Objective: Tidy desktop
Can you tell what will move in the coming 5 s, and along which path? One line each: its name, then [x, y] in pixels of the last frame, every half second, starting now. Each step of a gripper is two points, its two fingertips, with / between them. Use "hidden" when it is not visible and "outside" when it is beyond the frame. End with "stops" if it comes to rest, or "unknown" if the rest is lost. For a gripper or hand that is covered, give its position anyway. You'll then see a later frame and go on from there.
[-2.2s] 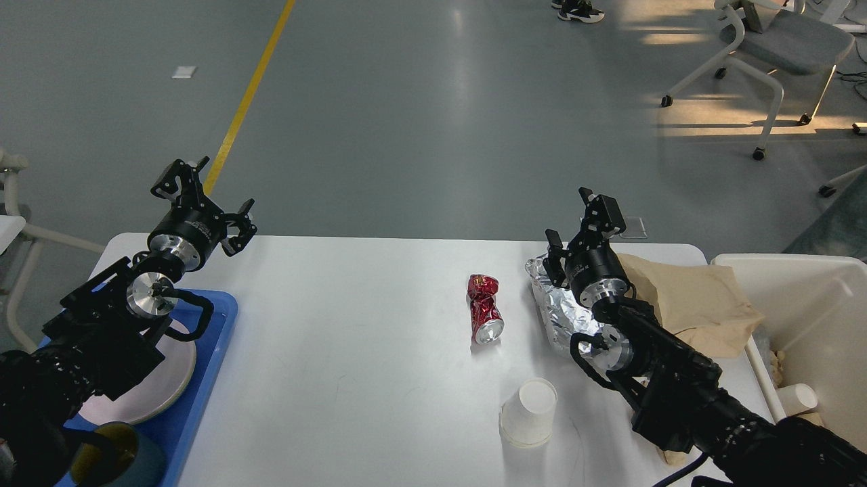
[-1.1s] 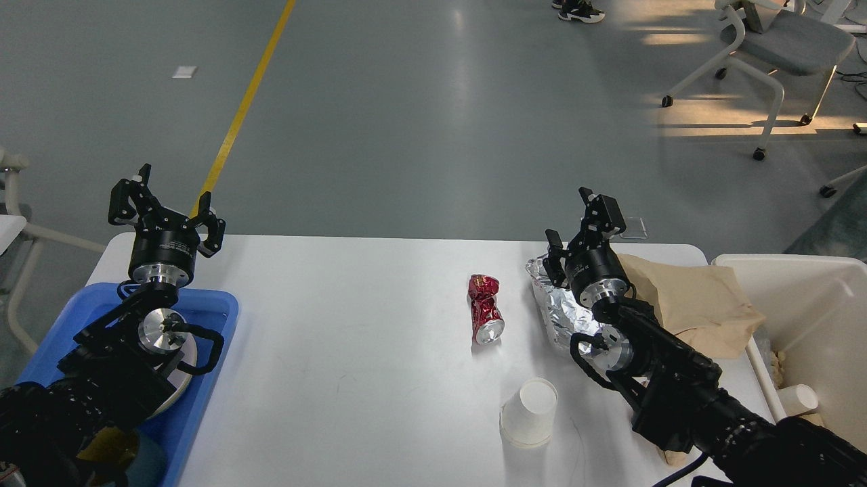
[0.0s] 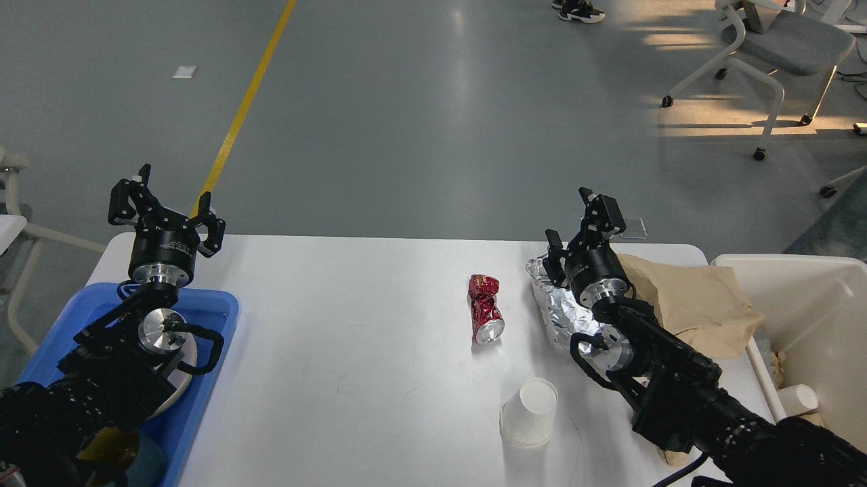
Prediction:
robot's right gripper: [581, 184]/[551, 223] [581, 184]/[551, 223] [581, 184]/[551, 223] [618, 171]/[580, 207] [683, 165]/[641, 201] [701, 198]/[661, 233] [699, 201]/[659, 236] [695, 194]/[655, 229] [704, 113]/[659, 152] [809, 48]/[755, 94] outside

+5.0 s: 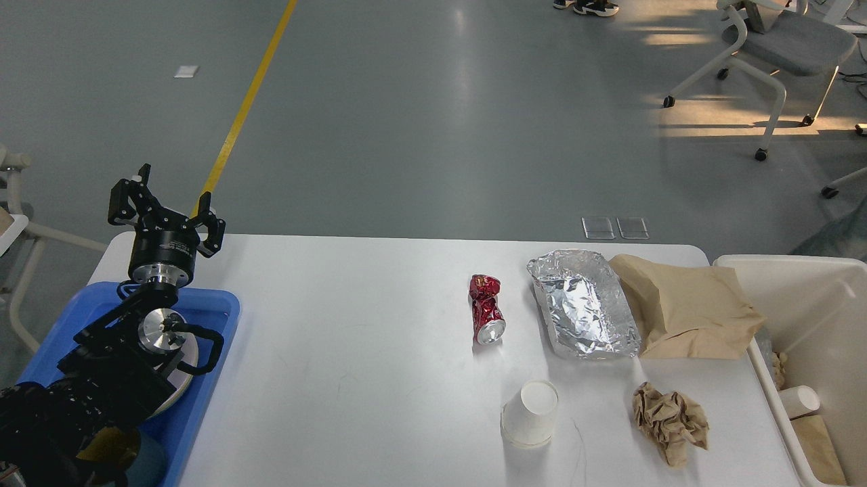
robot's right gripper: outside outside outside outside [740, 60]/[809, 60] [694, 198]/[757, 205] [656, 280]/[714, 290] [636, 307]/[688, 317] [638, 301]/[688, 308] [627, 307]/[674, 317] [626, 291]/[660, 298]

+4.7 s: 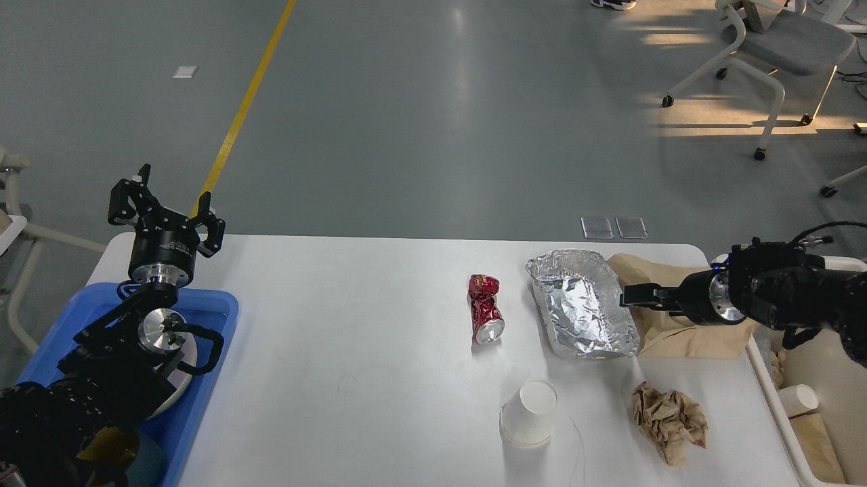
brown paper bag: [683, 308] [677, 307] [672, 306] [682, 301] [712, 274] [743, 197] [791, 138] [856, 135] hidden [848, 311] [813, 399]
robot's right gripper: [622, 299]/[668, 307] [636, 295]/[648, 297] [643, 303]/[643, 303] [668, 300]/[668, 300] [710, 254]/[710, 254] [739, 140]/[739, 140] [811, 89]/[811, 89] outside outside outside [866, 314]/outside

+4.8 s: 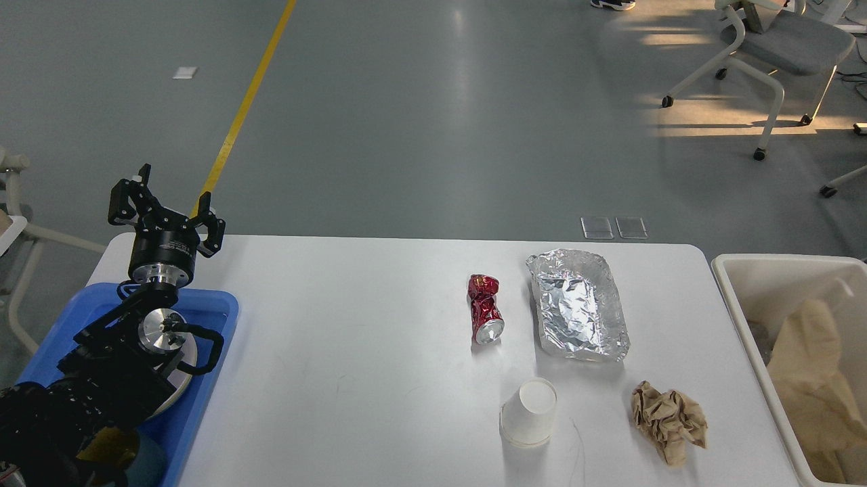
brown paper bag: [817, 381] [808, 428] stops
aluminum foil tray: [578, 306] [578, 306] [578, 306] [578, 306] [578, 306] [578, 306] [578, 306] [578, 306] [578, 306] [583, 298] [606, 258]
robot's right gripper: outside [864, 311]/outside outside [740, 105]/[806, 115] [606, 172]/[667, 165] [596, 257]/[647, 257] [601, 302]/[647, 309] [603, 329]/[646, 339] [596, 318]/[631, 329] [604, 337]/[604, 337] [598, 326]/[598, 326]

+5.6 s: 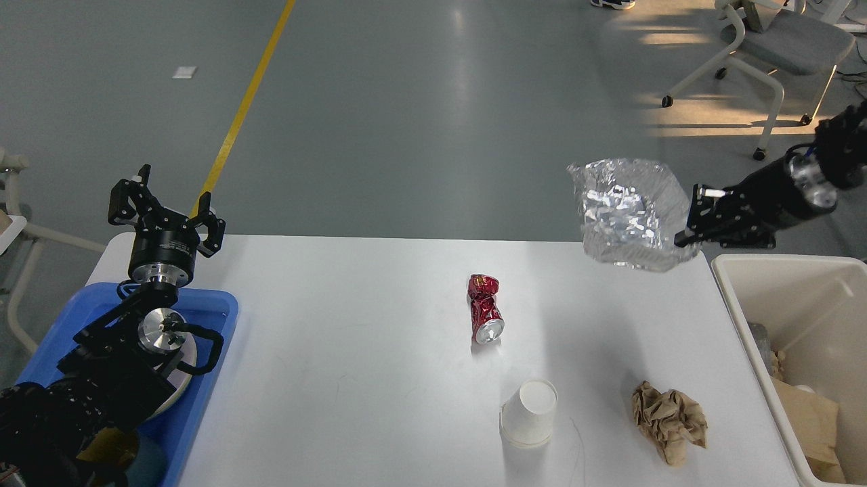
aluminum foil tray: [633, 214] [689, 78] [830, 133] hidden [855, 253] [821, 317] [798, 351] [788, 364] stops
robot's right gripper: [674, 247]/[674, 247] [748, 98]/[748, 98] outside outside outside [852, 360]/outside outside outside [772, 120]/[853, 114] [656, 219]/[722, 202] [649, 360]/[704, 348]

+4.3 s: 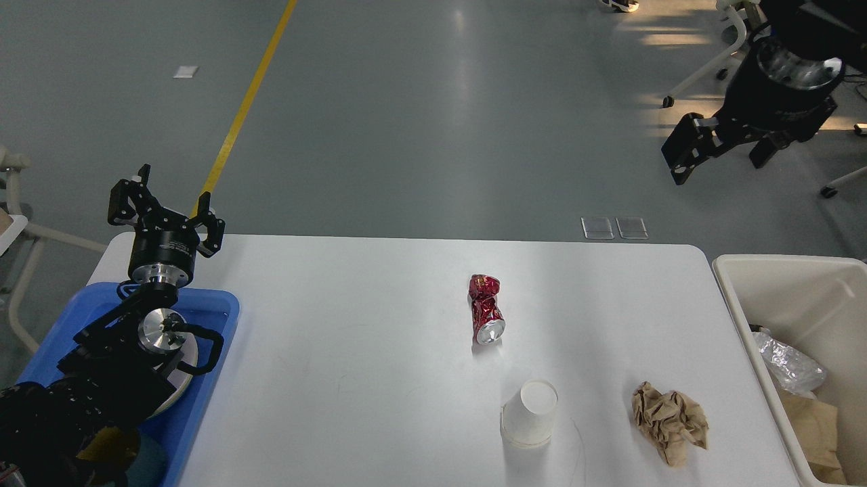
crumpled brown paper ball: [669, 421] [669, 421] [669, 421] [670, 423] [674, 417] [678, 410] [733, 325] [817, 181] hidden hidden [855, 326]
robot's right gripper: [680, 180]/[752, 163] [636, 311]/[694, 300] [663, 405]/[718, 395] [653, 410]/[708, 406] [662, 412]/[684, 415] [687, 401]/[687, 401] [740, 347]/[740, 347] [829, 174]/[829, 174] outside outside outside

